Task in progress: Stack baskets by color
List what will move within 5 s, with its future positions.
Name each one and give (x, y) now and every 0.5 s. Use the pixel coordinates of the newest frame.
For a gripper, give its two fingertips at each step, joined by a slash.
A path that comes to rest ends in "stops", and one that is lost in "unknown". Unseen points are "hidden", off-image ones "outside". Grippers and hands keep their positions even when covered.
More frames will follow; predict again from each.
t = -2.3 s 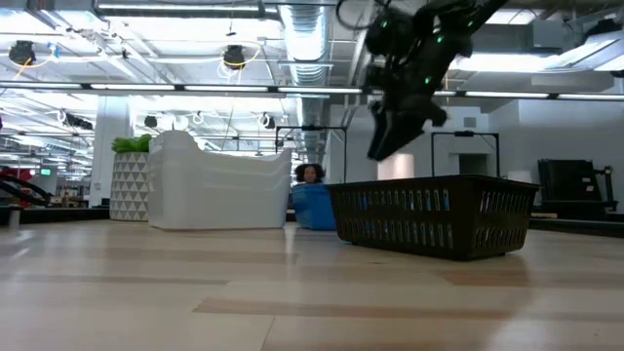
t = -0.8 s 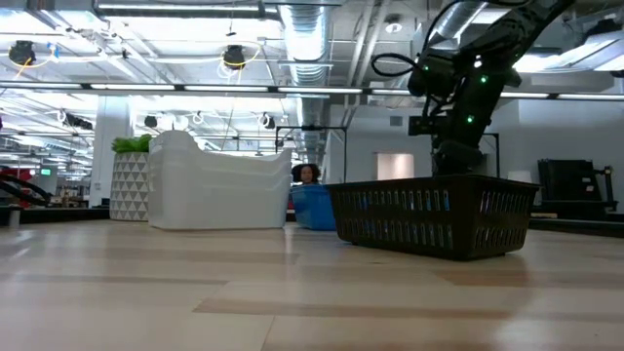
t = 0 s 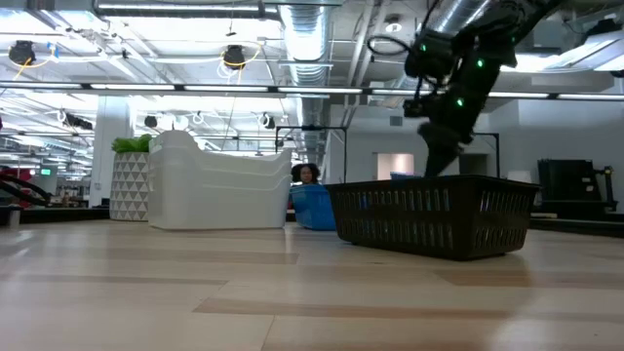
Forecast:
blue plastic basket: (419, 200) (389, 180) (359, 160) (356, 165) (356, 162) (356, 161) (356, 161) (356, 161) (351, 162) (367, 158) (376, 161)
blue plastic basket: (336, 207) (338, 206) (340, 205) (354, 206) (357, 207) (357, 207) (357, 207) (357, 207) (357, 207) (366, 207) (372, 207)
robot's right gripper: (424, 180)/(424, 180) (384, 118)/(384, 118) (366, 105)/(366, 105) (352, 133)/(352, 133) (334, 135)/(344, 131) (390, 98)/(382, 100) (399, 140)/(389, 139) (391, 145)/(382, 144) (388, 161)/(378, 159) (379, 154)/(378, 154) (373, 152)/(373, 152)

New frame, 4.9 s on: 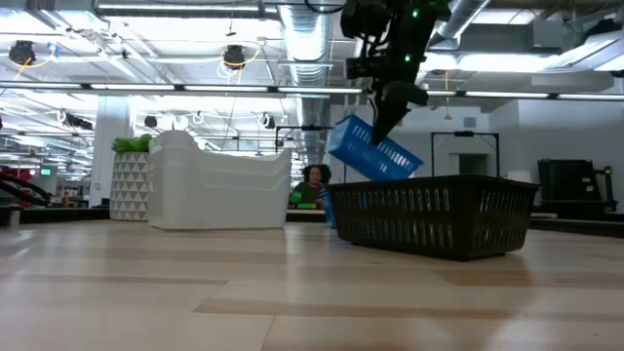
blue plastic basket: (374, 154) (384, 191) (386, 189) (384, 203) stops
blue plastic basket: (370, 207) (383, 208) stops
black plastic basket: (433, 215) (433, 215) (433, 215) (433, 215) (433, 215) (433, 215) (433, 215) (433, 215) (433, 215) (433, 215) (459, 217)
black plastic basket: hidden hidden hidden hidden hidden hidden hidden hidden (542, 62) (445, 116) (456, 164)
robot's right gripper: (372, 144)/(372, 143) (386, 186)/(385, 185) (393, 173)/(390, 170) (423, 118)/(425, 119) outside outside outside outside (524, 85)/(524, 85) (427, 129)/(429, 131) (440, 183)/(442, 184)

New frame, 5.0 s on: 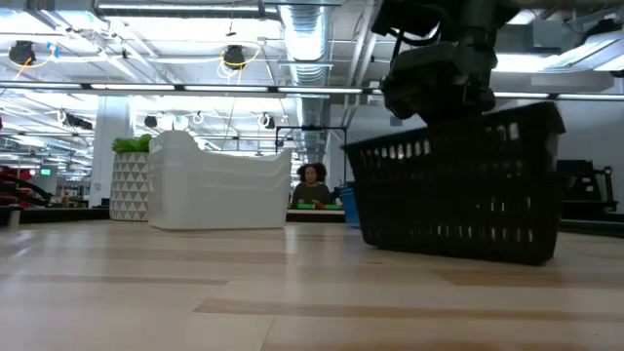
black plastic basket: (459, 217) (459, 216) (418, 208) (372, 210) stops
black plastic basket: (456, 164) (463, 192) (418, 191) (372, 201) (374, 203) (371, 206) stops
black plastic basket: hidden hidden hidden hidden hidden hidden hidden hidden hidden (21, 206) (53, 207)
robot's left gripper: outside outside outside outside outside (95, 35)/(96, 12) outside outside (37, 167)/(21, 166) (186, 137)/(188, 141) outside
robot's right gripper: (440, 183)/(442, 184) (441, 202)/(445, 205) (400, 202)/(405, 205) (361, 191)/(366, 194) (354, 163)/(368, 171) (390, 124)/(400, 133) (437, 47)/(441, 66) (437, 55)/(440, 71) (437, 50)/(440, 68) (432, 37)/(436, 60) (433, 63)/(435, 80)

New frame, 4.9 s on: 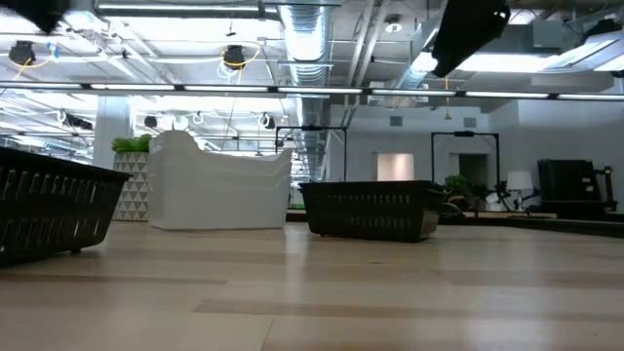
black plastic basket: (21, 206) (180, 211) (314, 216) (352, 216) (392, 216) (415, 214) (401, 142) (384, 91) (381, 129) (379, 152) (376, 156)
robot's left gripper: outside outside (191, 203)/(203, 177) (197, 196)/(204, 173) (201, 188)/(208, 168) (196, 192)/(201, 173) (175, 193)/(176, 173) (189, 58)/(189, 20) outside stops
robot's right gripper: (434, 59)/(437, 76) (428, 69)/(431, 84) (368, 73)/(391, 96) (406, 162)/(443, 176) (418, 200)/(454, 211) (422, 204)/(424, 205) (415, 137)/(416, 138) (387, 51)/(387, 51) (381, 122)/(381, 123) (372, 130)/(373, 131) (377, 144)/(378, 146)

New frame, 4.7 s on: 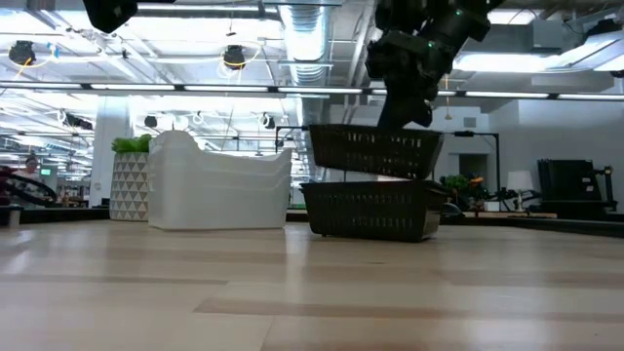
black plastic basket: (377, 152) (376, 159) (375, 169) (375, 178) (375, 182) (374, 185) (373, 191) (373, 197) (373, 203) stops
robot's left gripper: outside outside outside outside outside (173, 2)/outside (174, 4)/outside (181, 6)/outside outside (144, 17)/outside (139, 67)/(122, 39)
robot's right gripper: (373, 133)/(374, 134) (376, 144)/(377, 146) (377, 143)/(379, 149) (374, 137)/(379, 147) (373, 133)/(374, 142) (368, 126)/(368, 136) (384, 159)/(384, 167) (363, 71)/(363, 82) outside outside/(486, 5) (501, 53)/(491, 68)

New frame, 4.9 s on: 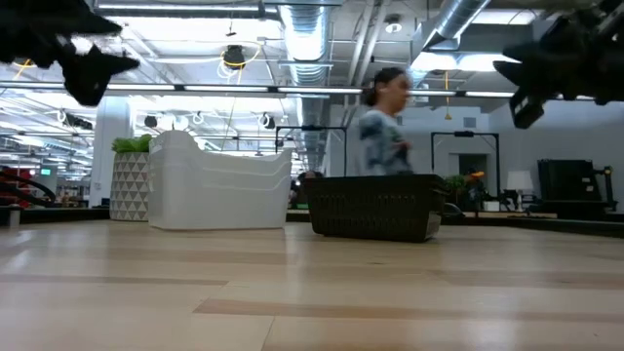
robot's left gripper: (138, 62)/(121, 33) (138, 79)/(115, 53) stops
robot's right gripper: (502, 49)/(491, 63) (510, 65)/(498, 78) (500, 84)/(490, 93) stops

